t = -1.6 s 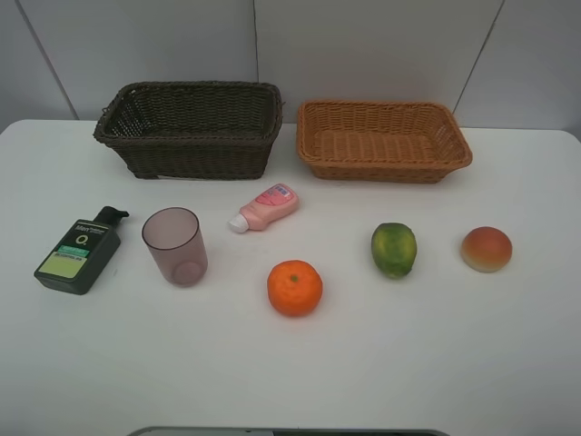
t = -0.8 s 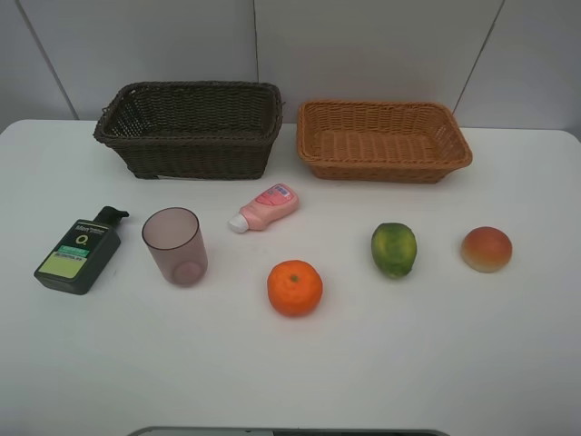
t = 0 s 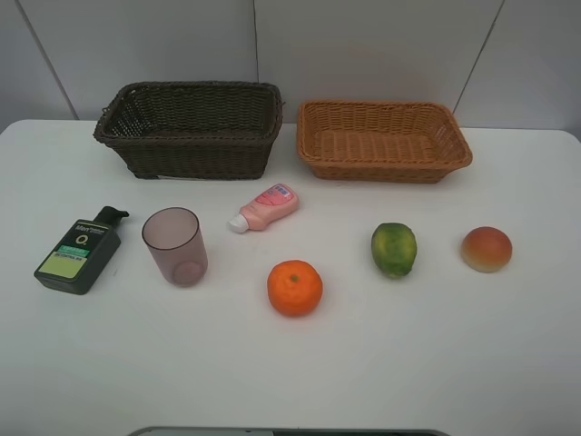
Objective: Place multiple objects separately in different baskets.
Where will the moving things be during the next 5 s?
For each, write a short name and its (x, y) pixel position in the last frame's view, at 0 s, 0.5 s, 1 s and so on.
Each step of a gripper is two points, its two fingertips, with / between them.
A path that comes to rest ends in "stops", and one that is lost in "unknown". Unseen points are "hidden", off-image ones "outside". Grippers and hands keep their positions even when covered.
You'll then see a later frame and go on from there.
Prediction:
right gripper: outside outside outside (482, 221)/(535, 222) (393, 227)/(454, 223) (376, 233)/(435, 229) (361, 234)/(422, 231) (363, 238)/(429, 234) (360, 243)/(427, 240) (358, 255)/(422, 253) (362, 266)/(416, 265)

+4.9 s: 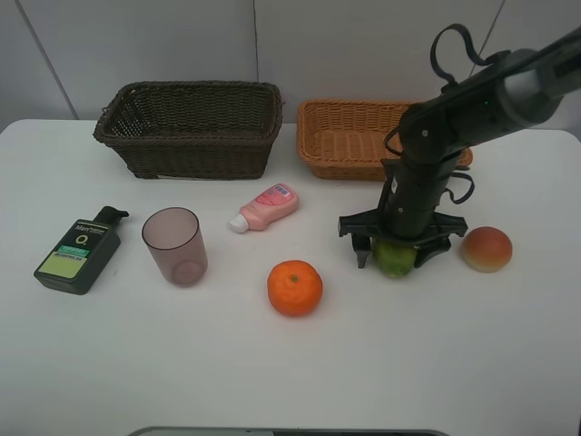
green mango: (394, 250) (394, 246) (394, 243) (394, 150) (388, 107) (376, 122) (364, 134) (352, 135) (340, 136) stops
right gripper: (361, 267)/(417, 266) (364, 264)/(415, 262) (367, 260)/(414, 257) (366, 164)/(415, 162) (364, 116)/(407, 116) (357, 127)/(393, 127) (374, 152)/(416, 152) (407, 176)/(462, 175) (440, 200)/(508, 199) (451, 221)/(520, 226) (449, 245)/(517, 254)

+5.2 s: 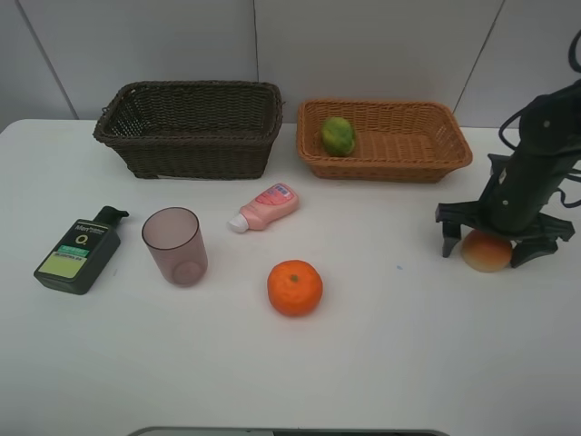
red-yellow peach: (487, 249) (484, 249) (484, 247) (483, 234) (454, 193) (405, 147) (397, 140) (394, 137) (387, 144) (383, 145) (381, 145)
right gripper: (446, 256)/(514, 266) (452, 258)/(507, 266) (458, 257)/(504, 263) (457, 245)/(504, 248) (428, 208)/(475, 205) (383, 162)/(428, 156) (377, 152)/(417, 147) (374, 147)/(411, 143) (366, 148)/(414, 140) (323, 171)/(377, 151) (281, 223)/(322, 196)

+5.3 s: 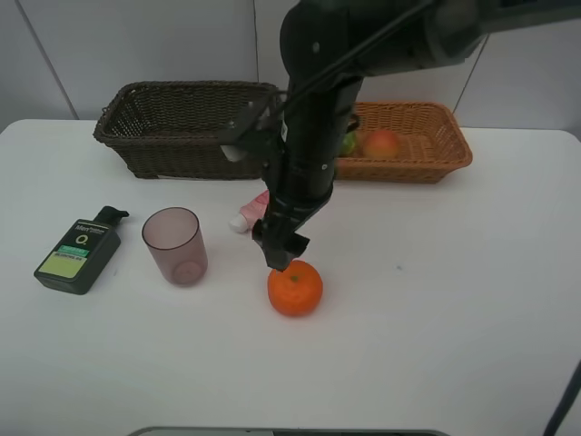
orange: (294, 288) (294, 288) (294, 288) (294, 288) (294, 288) (293, 287) (293, 286) (290, 279) (296, 243) (347, 145) (405, 95)
right gripper: (277, 268)/(298, 243) (315, 291)/(309, 253) (317, 298)/(311, 259) (316, 307)/(310, 267) (307, 318)/(303, 276) (306, 317)/(302, 276) (304, 315)/(301, 275) (298, 309)/(297, 270) (293, 273)/(307, 237) (323, 163)/(369, 141) (378, 106)/(429, 97)

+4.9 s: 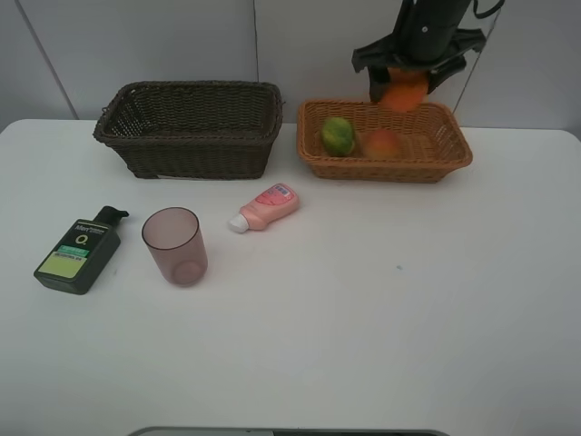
orange: (403, 90) (412, 111) (420, 132) (425, 140) (433, 137) stops
right gripper: (375, 101)/(428, 92) (386, 120)/(435, 115) (397, 140)/(442, 139) (395, 139)/(444, 138) (397, 126)/(451, 124) (407, 103)/(470, 103) (441, 97)/(516, 95) (530, 122)/(567, 125) outside outside outside

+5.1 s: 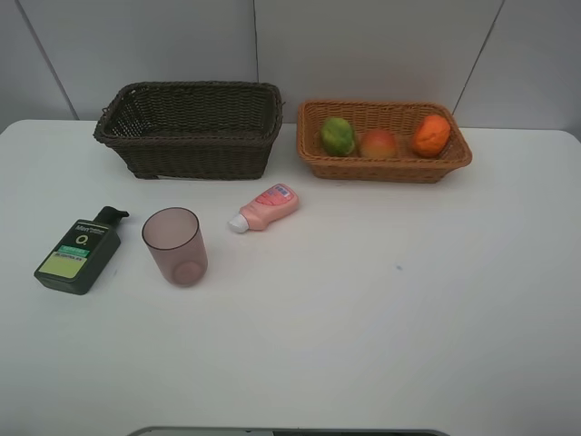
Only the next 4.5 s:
left gripper: outside outside outside outside outside outside outside (47, 213)/(1, 203) (85, 240)/(19, 232) (93, 243)/(34, 236)

